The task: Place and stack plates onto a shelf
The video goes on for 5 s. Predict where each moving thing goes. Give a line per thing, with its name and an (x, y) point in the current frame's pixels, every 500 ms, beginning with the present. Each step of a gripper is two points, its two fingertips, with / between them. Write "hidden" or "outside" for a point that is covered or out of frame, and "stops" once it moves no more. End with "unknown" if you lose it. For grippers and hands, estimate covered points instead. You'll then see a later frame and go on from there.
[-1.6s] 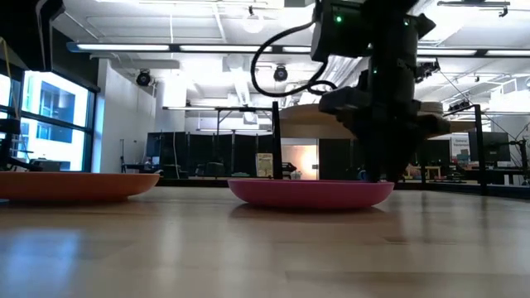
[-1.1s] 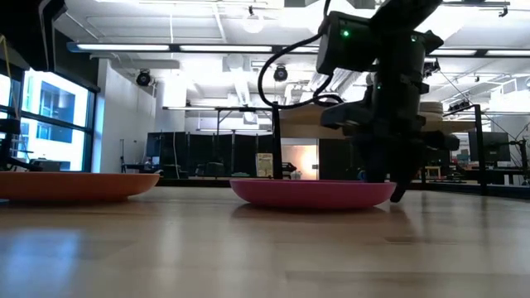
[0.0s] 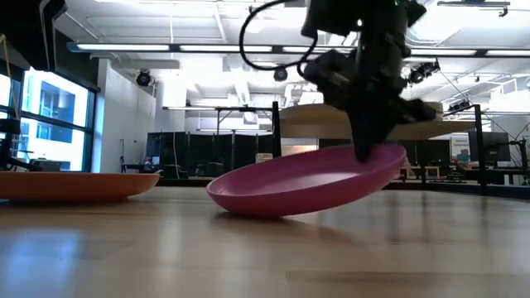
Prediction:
pink plate: (306, 180) (296, 122) (287, 71) (293, 62) (311, 76) (320, 87) (320, 95) (321, 104) (321, 108) stops
robot's left gripper: (51, 70)/(44, 69) (54, 70)/(47, 69) (54, 70)/(48, 69) (90, 81)/(89, 82) (134, 98)/(136, 102) (157, 108)/(160, 112) (158, 112)/(162, 116) (159, 112)/(163, 116) (160, 112)/(164, 116) (163, 112)/(166, 116) (180, 112)/(186, 114)
robot's right gripper: (363, 163)/(363, 163) (352, 115)/(352, 115) (327, 66)/(327, 66) (324, 64)/(324, 64) (342, 79)/(342, 79) (348, 89)/(348, 89) (347, 99)/(347, 99) (348, 106)/(348, 106) stops

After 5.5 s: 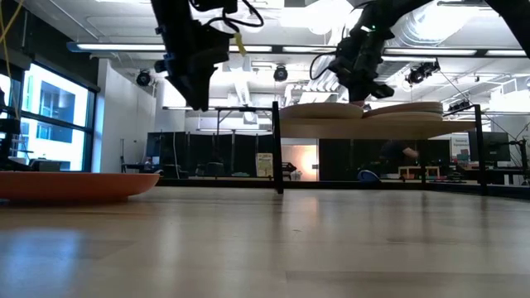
robot's left gripper: (198, 109)/(205, 110) (207, 107)/(215, 107) (207, 107)/(215, 107) (210, 106)/(212, 109) (215, 105)/(212, 109) (215, 105)/(212, 109) (215, 105)/(216, 107) (162, 116)/(162, 114) (93, 141)/(91, 141) (89, 136)/(86, 132) (92, 157)/(90, 157)
robot's right gripper: (351, 109)/(351, 109) (347, 109)/(347, 109) (342, 106)/(349, 110) (344, 102)/(351, 107) (336, 71)/(343, 77) (324, 60)/(331, 66) (312, 35)/(320, 44) (314, 6)/(324, 18) outside/(327, 8) stops

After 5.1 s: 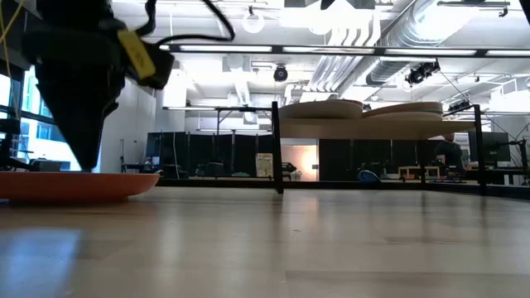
orange plate: (66, 186) (66, 186) (65, 186) (96, 176) (132, 151) (172, 109) (214, 72) (255, 72) (288, 66) (314, 56) (314, 75)
robot's left gripper: (92, 165)/(90, 166) (88, 192)/(85, 198) (92, 196)/(87, 200) (89, 182)/(88, 182) (107, 150)/(107, 150) (129, 106)/(128, 107) (194, 66)/(194, 66) (238, 74)/(238, 74) (272, 71)/(272, 71) (288, 67)/(288, 67) (290, 84)/(290, 84)
robot's right gripper: outside/(324, 9) outside/(324, 9) outside/(323, 10) (312, 2)/(322, 13) outside/(329, 1) outside (323, 1)/(333, 7) (309, 12)/(319, 18) (311, 21)/(321, 25) (297, 7)/(306, 12) (297, 7)/(306, 12)

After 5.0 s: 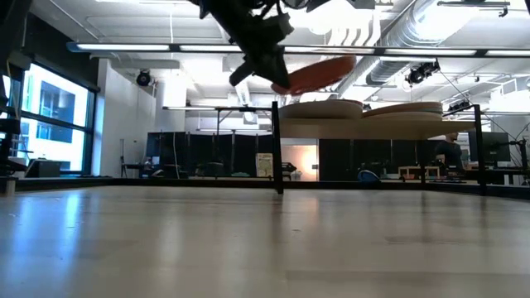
orange plate: (314, 75) (318, 86) (322, 95) (321, 103) stops
robot's left gripper: (290, 84)/(290, 84) (297, 94)/(296, 94) (298, 93)/(296, 97) (290, 98)/(285, 104) (278, 74)/(276, 79) (225, 64)/(225, 66) (184, 48)/(184, 47) (151, 39)/(149, 35) (131, 55)/(129, 52) (132, 61)/(129, 58) (132, 59)/(129, 56)
robot's right gripper: (297, 7)/(306, 12) (298, 8)/(307, 13) (298, 8)/(307, 13) (298, 8)/(306, 13) (309, 12)/(317, 18) (336, 14)/(343, 20) outside/(335, 3) outside outside outside (391, 10)/(381, 28)

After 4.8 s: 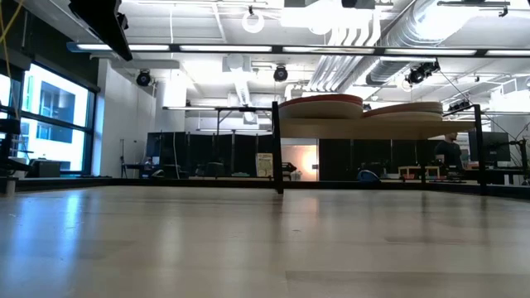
purple plate: hidden hidden hidden hidden hidden hidden hidden hidden (528, 111) (463, 51) (380, 58)
robot's right gripper: outside/(353, 7) (492, 48)/(472, 60) outside outside outside outside outside outside outside (519, 64)/(519, 64) (396, 66)/(396, 66)

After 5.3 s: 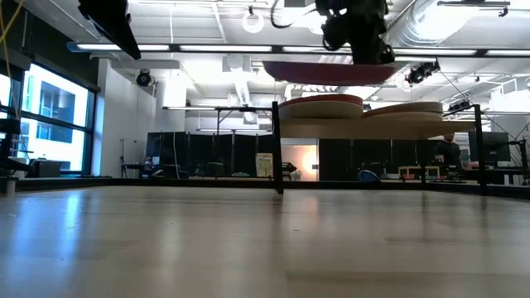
purple plate: (330, 74) (317, 70) (316, 84) (320, 99) (320, 102) (320, 102) (320, 102) (320, 102) (320, 103) hidden hidden
robot's left gripper: (140, 58)/(140, 55) (170, 39)/(172, 38) (177, 34)/(181, 35) (177, 40)/(181, 41) stops
robot's right gripper: (361, 73)/(361, 73) (351, 68)/(351, 68) (350, 82)/(350, 82) (354, 94)/(354, 94) (355, 99)/(355, 99) (352, 99)/(352, 99) (354, 98)/(354, 98) (354, 105)/(354, 105) (355, 103)/(355, 103) (351, 98)/(355, 100) (347, 88)/(360, 95)

